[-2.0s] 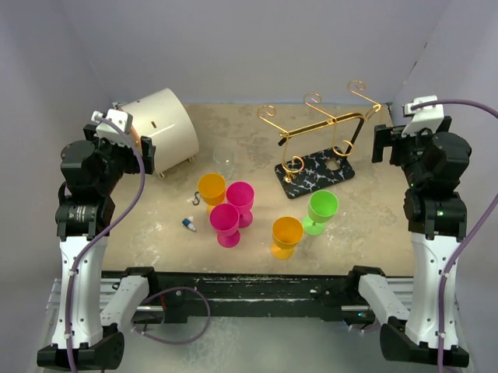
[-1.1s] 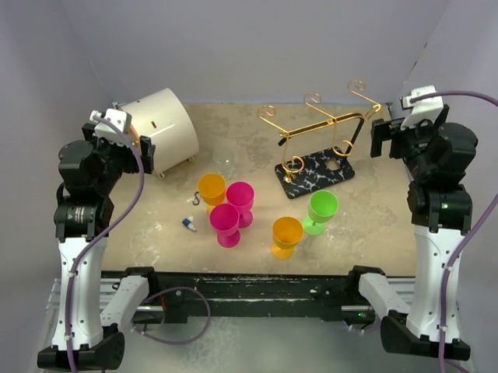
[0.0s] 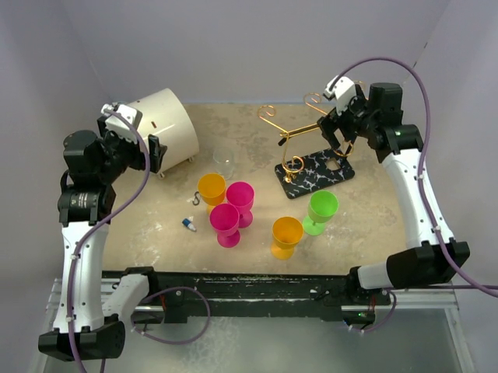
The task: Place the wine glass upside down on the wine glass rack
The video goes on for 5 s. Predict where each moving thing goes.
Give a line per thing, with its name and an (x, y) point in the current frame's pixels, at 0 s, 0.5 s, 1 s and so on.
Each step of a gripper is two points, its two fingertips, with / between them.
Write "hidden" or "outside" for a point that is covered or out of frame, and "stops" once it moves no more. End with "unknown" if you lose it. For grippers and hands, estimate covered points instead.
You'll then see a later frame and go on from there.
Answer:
gold wine glass rack with black marble base: (317, 145) (317, 145) (318, 140) (322, 134) (322, 134) (316, 132) (311, 131) stops
robot's left gripper: (135, 134)/(166, 146) (137, 134)/(167, 146) (140, 134)/(168, 146) (146, 134)/(173, 148) (170, 140)/(190, 159) (172, 141)/(191, 161) (173, 143)/(192, 163) (175, 144)/(194, 164) (188, 133)/(205, 153) (213, 135)/(223, 148) (218, 145)/(225, 154)
robot's right gripper: (323, 134)/(345, 113) (319, 131)/(334, 107) (315, 123)/(327, 111) (318, 111)/(333, 103) (315, 111)/(331, 101) (313, 113)/(323, 102) (305, 111)/(315, 100) (297, 111)/(311, 100) (298, 115)/(320, 98) (308, 109)/(335, 89) (312, 110)/(340, 91)

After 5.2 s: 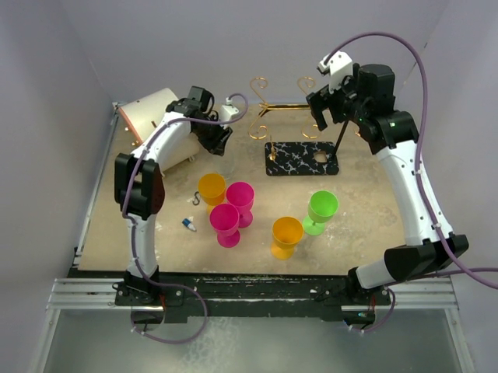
clear wine glass: (223, 164) (223, 162) (213, 153) (192, 109) (211, 87) (223, 87) (235, 88) (239, 89) (248, 90) (260, 99) (275, 122)
robot's left gripper: (219, 149)/(224, 155) (222, 152)/(222, 152) (212, 141)/(212, 141) (184, 93)/(184, 93) (207, 69)/(207, 69) (221, 70)/(221, 70) (225, 74)/(225, 74) (227, 75)/(227, 75) (226, 80)/(234, 87) (209, 73)/(229, 92) (184, 66)/(209, 85)
robot's right gripper: (312, 112)/(340, 93) (313, 114)/(341, 95) (312, 111)/(340, 92) (292, 99)/(314, 79) (267, 98)/(279, 89) (257, 99)/(264, 95) (254, 99)/(255, 98) (254, 98)/(254, 98) (262, 99)/(262, 99) (290, 90)/(290, 90) (317, 101)/(317, 101)

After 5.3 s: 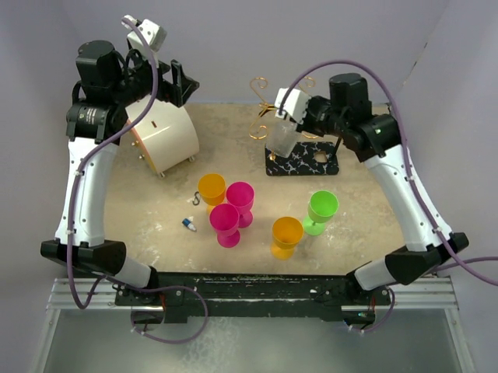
clear wine glass: (285, 137) (282, 138) (280, 139) (279, 140) hidden hidden hidden hidden (269, 149) stops
robot's left gripper: (172, 67)/(199, 82) (172, 67)/(199, 83) (169, 65)/(196, 82) (168, 69)/(195, 85) (164, 71)/(192, 87) (162, 74)/(190, 88) stops
robot's right gripper: (301, 115)/(301, 115) (290, 123)/(290, 122) (281, 115)/(281, 115) (273, 116)/(273, 116) (266, 120)/(266, 120) (259, 122)/(259, 122) (255, 128)/(255, 128) (260, 127)/(260, 126) (265, 128)/(265, 128) (267, 127)/(267, 126) (268, 128)/(268, 126)

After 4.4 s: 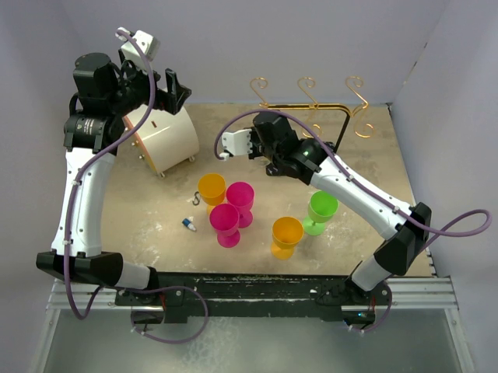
orange plastic wine glass: (212, 193) (212, 193) (212, 193) (212, 193) (212, 193) (212, 193) (212, 193) (210, 192) (208, 153) (205, 93) (231, 81)
robot's left gripper: (162, 76)/(190, 90) (163, 76)/(191, 90) (163, 76)/(191, 90) (164, 78)/(191, 93) (174, 97)/(197, 116) (206, 153)/(214, 174) (210, 174)/(213, 181) (210, 177)/(210, 177) (205, 139)/(205, 139) (185, 79)/(185, 79) (212, 65)/(212, 65)
robot's right gripper: (267, 127)/(267, 126) (268, 128)/(268, 126) (274, 129)/(273, 123) (283, 132)/(284, 113) (294, 135)/(300, 109) (303, 127)/(315, 98) (301, 132)/(312, 104) (302, 133)/(313, 106) (303, 125)/(319, 96) (299, 96)/(323, 71) (274, 97)/(289, 88)

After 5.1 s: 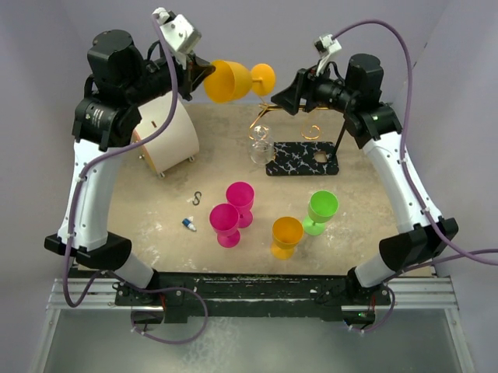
orange plastic wine glass: (237, 81) (242, 83) (253, 79) (266, 74) (283, 54) (296, 63) (300, 68) (287, 98) (270, 99) (266, 98) (264, 96)
robot's left gripper: (215, 66)/(215, 66) (221, 68)/(221, 68) (220, 68)/(227, 76) (166, 53)/(198, 73) (139, 60)/(174, 75) (141, 60)/(175, 76) (144, 61)/(178, 78) (144, 63)/(178, 79) (142, 66)/(176, 82) (140, 67)/(175, 84) (138, 66)/(173, 83)
robot's right gripper: (272, 98)/(286, 90) (267, 94)/(271, 92) (274, 90)/(274, 90) (298, 81)/(298, 81) (319, 54)/(319, 54) (324, 55)/(324, 55) (322, 58)/(322, 58) (301, 82)/(301, 82) (283, 80)/(283, 80) (280, 75)/(280, 75) (275, 74)/(275, 74)

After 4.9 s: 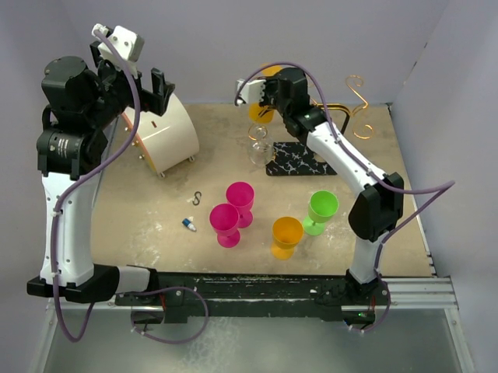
orange plastic wine glass: (265, 96) (260, 97) (255, 95) (251, 92) (252, 91) (256, 90) (259, 96) (259, 101) stops
robot's left gripper: (138, 67)/(173, 84) (137, 67)/(173, 84) (137, 67)/(172, 84) (135, 67)/(171, 84) (135, 67)/(171, 84) (135, 67)/(171, 84) (135, 68)/(170, 85) (134, 73)/(169, 90) (141, 83)/(174, 101) (195, 133)/(212, 157) (215, 167)/(226, 188)
robot's right gripper: (277, 74)/(277, 74) (271, 76)/(271, 76) (265, 75)/(265, 75) (260, 72)/(260, 72) (261, 70)/(261, 70) (267, 70)/(267, 70) (271, 77)/(272, 77) (275, 82)/(275, 78) (283, 90)/(286, 80) (304, 87)/(319, 64) (319, 95)/(344, 71)

